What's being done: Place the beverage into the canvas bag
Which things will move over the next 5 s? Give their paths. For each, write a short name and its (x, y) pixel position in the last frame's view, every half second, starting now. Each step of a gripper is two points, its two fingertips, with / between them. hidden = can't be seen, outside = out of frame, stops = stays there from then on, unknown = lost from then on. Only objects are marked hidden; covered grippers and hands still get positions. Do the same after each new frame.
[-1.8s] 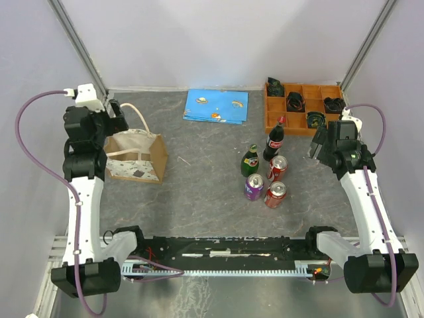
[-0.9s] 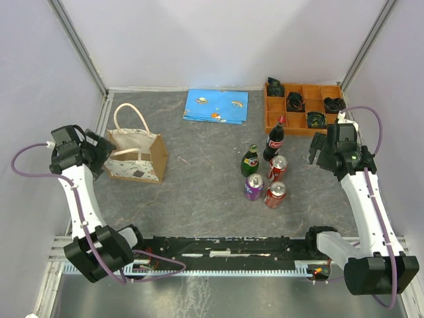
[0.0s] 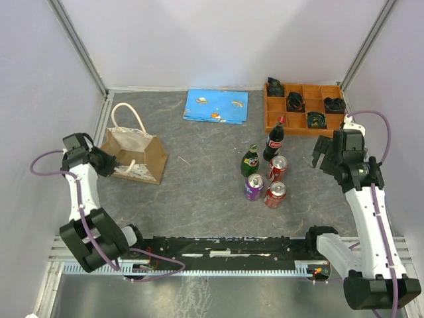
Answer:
canvas bag: (134, 153) (166, 162) (190, 167) (202, 171) (209, 176) (212, 179) stops
robot's left gripper: (121, 164)/(121, 164) (151, 161)/(151, 161) (173, 161)/(173, 161) (190, 166)/(190, 166) (195, 169)/(195, 169) (197, 171)/(198, 171) (188, 147)/(205, 151) (246, 117)/(256, 137) (281, 166)/(282, 188) (281, 177)/(281, 200) (281, 177)/(282, 200)
robot's right gripper: (316, 160)/(342, 168) (316, 149)/(343, 157) (313, 148)/(340, 154) (313, 149)/(340, 156) (308, 155)/(333, 161) (306, 157)/(331, 163) (301, 160)/(326, 165) (311, 161)/(336, 169) (333, 174)/(359, 187) (333, 177)/(358, 191) (330, 179)/(356, 192)

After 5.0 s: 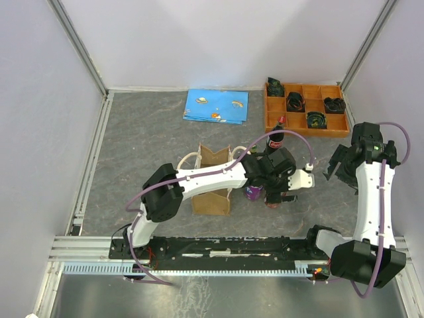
red cola can: (275, 195) (274, 194) (273, 192) (246, 139) (221, 140) (213, 173) (221, 174) (222, 171) (220, 169) stops
robot's left gripper: (280, 178)/(281, 200) (279, 184)/(279, 200) (278, 179)/(279, 196) (264, 108)/(273, 130) (206, 126)/(217, 140) (210, 164)/(217, 180) (220, 161)/(227, 175) (221, 158)/(228, 173) (218, 155)/(226, 168) stops

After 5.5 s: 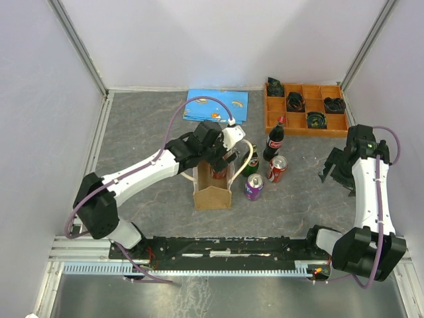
purple soda can: (254, 187) (254, 187) hidden hidden hidden hidden (254, 189) (251, 138) (227, 135) (208, 161) (206, 172)
robot's left gripper: (214, 143)/(227, 162) (245, 121)/(255, 145) (267, 173)/(267, 198) (265, 177)/(265, 201) (260, 172)/(261, 195) (257, 178)/(257, 196) (258, 179)/(259, 196) (271, 131)/(276, 152) (206, 114)/(219, 128) (201, 147)/(213, 160) (198, 160)/(209, 173)

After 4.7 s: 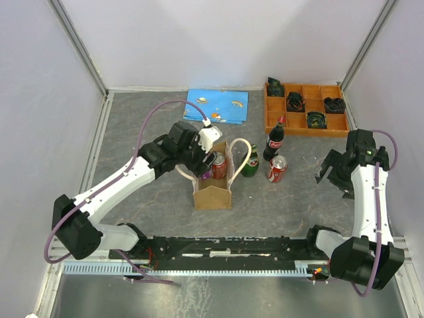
purple soda can: (205, 169) (206, 174) hidden hidden hidden (203, 179) (203, 179) (203, 179) hidden hidden hidden
robot's left gripper: (199, 155)/(210, 169) (200, 161)/(210, 174) (201, 164)/(211, 177) (201, 166)/(212, 179) (201, 165)/(213, 179) (200, 154)/(214, 169) (260, 112)/(272, 135) (283, 152)/(290, 173) (281, 158)/(289, 178) stops
robot's right gripper: (320, 182)/(343, 195) (319, 182)/(343, 195) (319, 182)/(342, 195) (319, 182)/(342, 195) (319, 182)/(342, 195) (319, 182)/(342, 195) (322, 175)/(345, 188) (330, 175)/(355, 189) stops

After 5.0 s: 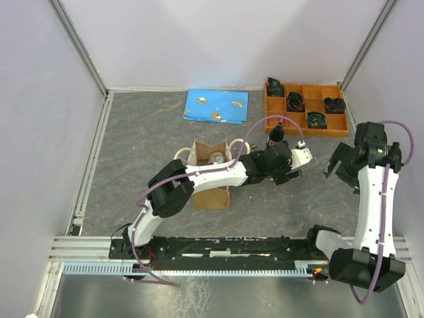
red cola can: (277, 169) (278, 171) (278, 184) (279, 199) (280, 204) (279, 205) (278, 205) (259, 132) (225, 142) (216, 168) (221, 179)
robot's left gripper: (279, 156)/(287, 174) (280, 159)/(287, 174) (278, 171)/(284, 187) (283, 188)/(286, 206) (274, 200)/(276, 219) (280, 195)/(283, 215) (281, 197)/(283, 213) (272, 124)/(280, 142) (214, 129)/(225, 144) (214, 152)/(223, 166) (219, 170)/(227, 185)

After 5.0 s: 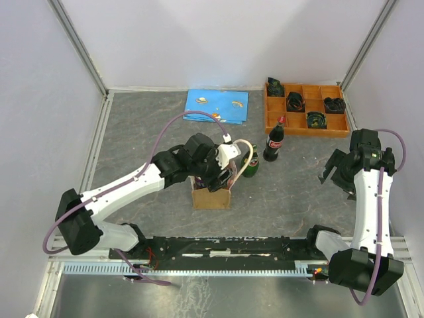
robot's left gripper: (219, 170)/(227, 185) (220, 172)/(228, 186) (218, 173)/(226, 186) (218, 171)/(226, 185) (218, 171)/(227, 185) (220, 172)/(227, 187) (218, 169)/(227, 187) (218, 165)/(227, 183) (220, 147)/(234, 165) (265, 114)/(279, 131) (261, 137)/(271, 149)

